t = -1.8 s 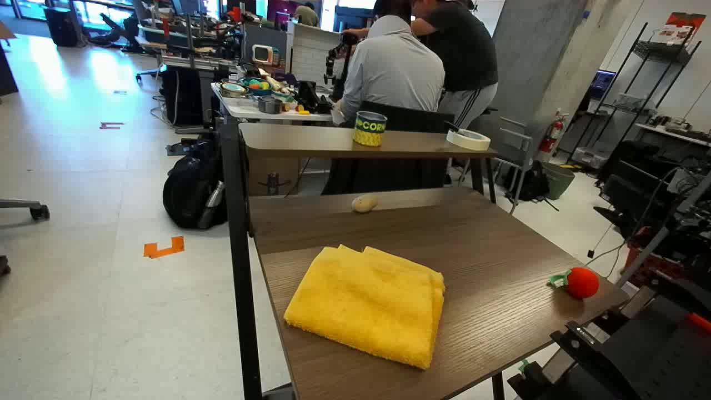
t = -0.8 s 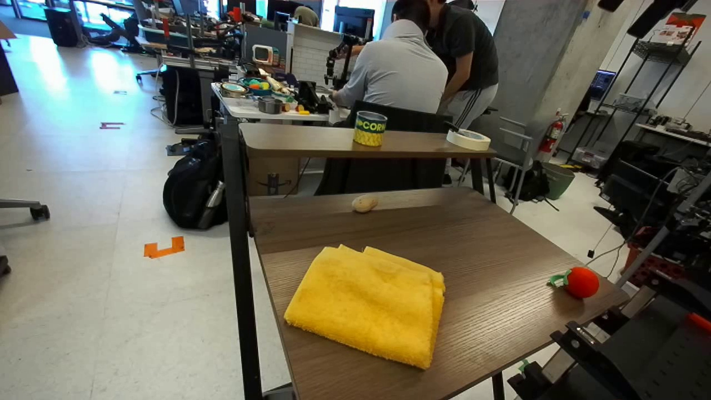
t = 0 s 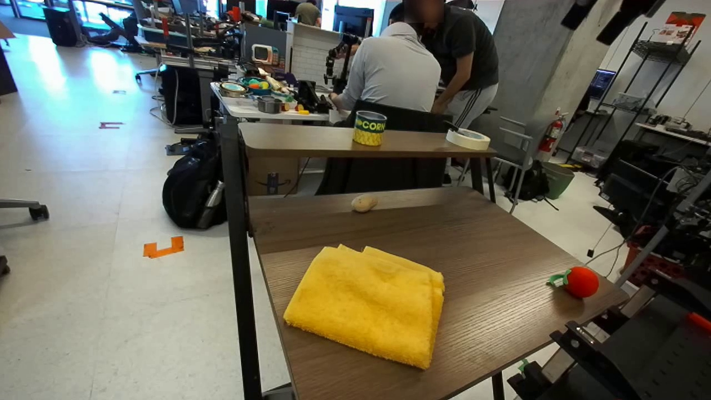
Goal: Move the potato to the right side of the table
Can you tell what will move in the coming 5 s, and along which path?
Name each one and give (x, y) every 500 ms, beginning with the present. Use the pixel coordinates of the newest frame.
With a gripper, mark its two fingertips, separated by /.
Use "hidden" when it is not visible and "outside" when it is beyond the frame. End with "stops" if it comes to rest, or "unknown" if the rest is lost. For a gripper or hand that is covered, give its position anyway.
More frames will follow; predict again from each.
gripper: (570, 44)/(540, 30) (481, 110)/(451, 120) (455, 119)/(428, 132) (455, 147)/(432, 158) (434, 156)/(413, 164) (438, 161)/(418, 171) (407, 181)/(383, 193) (389, 206)/(360, 215) (386, 208)/(357, 218) (354, 213)/(322, 221) (355, 187)/(322, 192)

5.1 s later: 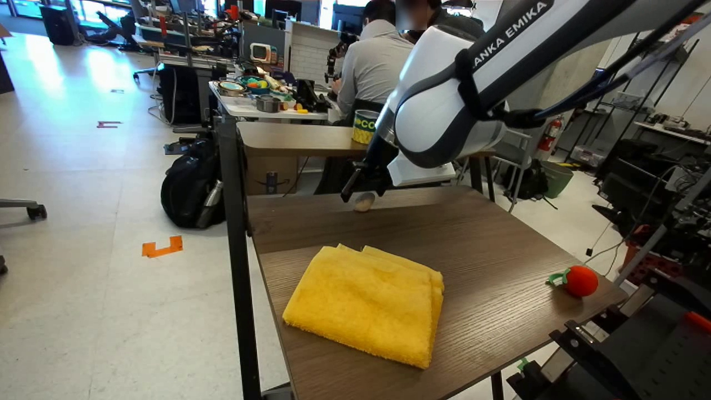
small beige potato: (364, 202) (359, 203) (401, 193) (467, 179) (519, 201) (526, 229) (513, 230) stops
gripper: (356, 191)/(323, 197) (344, 206)/(321, 211) (339, 204)/(332, 206) (434, 182)/(428, 184) (500, 199)/(494, 201) (504, 234)/(494, 237) (500, 215)/(473, 220) (455, 172)/(423, 170) (375, 276)/(335, 297) (354, 325)/(325, 384) (347, 258)/(319, 303)

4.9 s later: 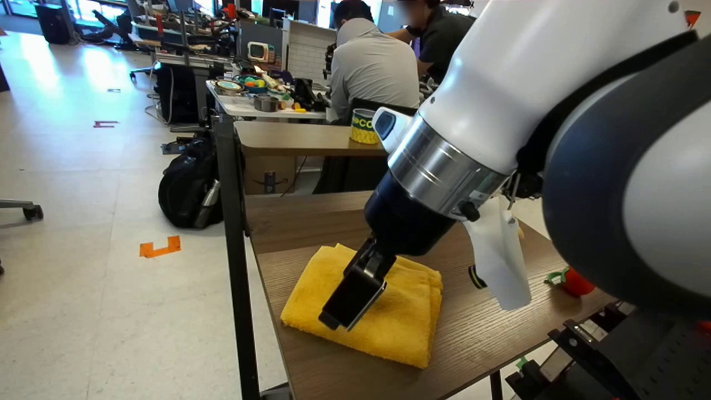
small beige potato: (511, 230) hidden hidden hidden hidden hidden hidden hidden hidden (488, 230) (488, 230)
folded yellow towel: (366, 304) (366, 304) (389, 305) (423, 299) (466, 278) (413, 300) (319, 333) (336, 267) (331, 243) (337, 224) (350, 224)
gripper: (337, 273)/(307, 323) (374, 277)/(352, 322) (372, 296)/(349, 345) (422, 297)/(404, 341) (473, 269)/(447, 297) (416, 298)/(379, 328) (342, 337)/(295, 395) (371, 261)/(332, 288) (358, 250)/(314, 264) (356, 237)/(313, 241) (375, 231)/(334, 231)

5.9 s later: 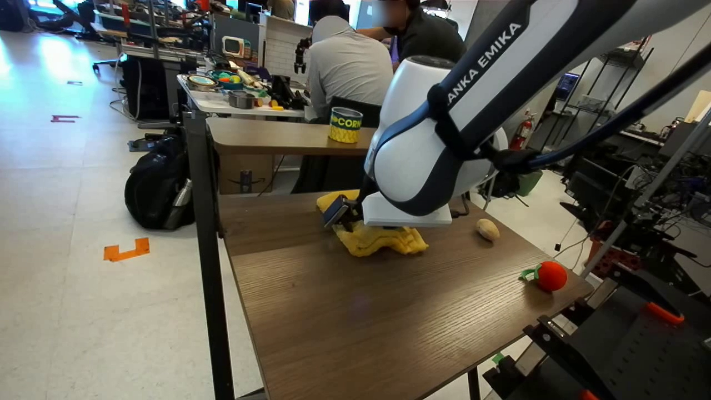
small beige potato: (488, 230) (488, 230) (489, 230) (494, 231) (494, 231) hidden hidden hidden hidden (522, 238) (522, 238)
folded yellow towel: (372, 222) (405, 218) (436, 215) (436, 218) (385, 231) (406, 239) (450, 239) (399, 264) (354, 292) (394, 248) (407, 216)
gripper: (384, 237)/(344, 238) (402, 235)/(363, 235) (448, 225)/(412, 221) (449, 225)/(413, 218) (375, 253)/(330, 246) (415, 253)/(373, 249) (472, 247)/(432, 247) (411, 275)/(365, 280) (359, 310)/(304, 329) (403, 259)/(362, 256) (416, 227)/(382, 217)

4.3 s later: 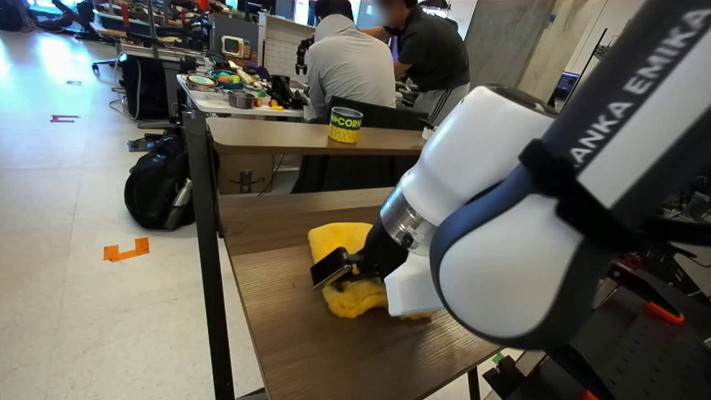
folded yellow towel: (372, 271) (415, 224) (398, 207) (359, 219) (321, 231) (292, 242) (391, 238) (425, 251) (384, 284) (361, 302) (413, 260)
gripper: (377, 289)/(329, 294) (421, 239)/(384, 232) (401, 217)/(368, 206) (343, 222)/(307, 206) (235, 277)/(168, 268) (307, 259)/(256, 253) (411, 251)/(372, 249) (455, 254)/(415, 251) (411, 287)/(365, 289) (367, 336)/(313, 356) (430, 265)/(391, 270)

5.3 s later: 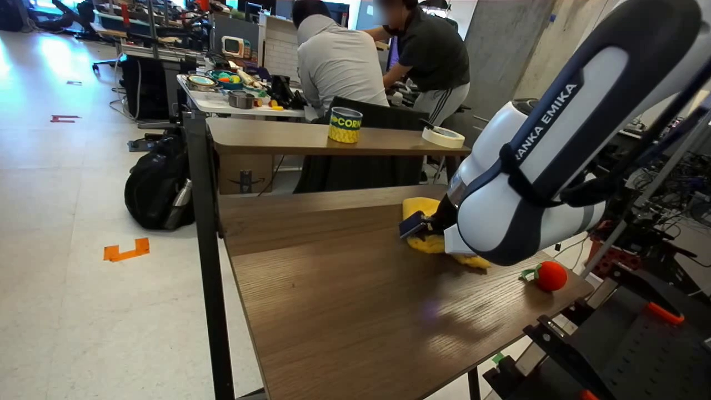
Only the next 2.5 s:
folded yellow towel: (448, 232) (434, 216) hidden (373, 231) (308, 266) (305, 272)
gripper: (450, 247)/(413, 246) (439, 235)/(404, 222) (449, 227)/(416, 212) (384, 239)/(345, 223) (305, 275)/(246, 259) (296, 239)/(234, 219)

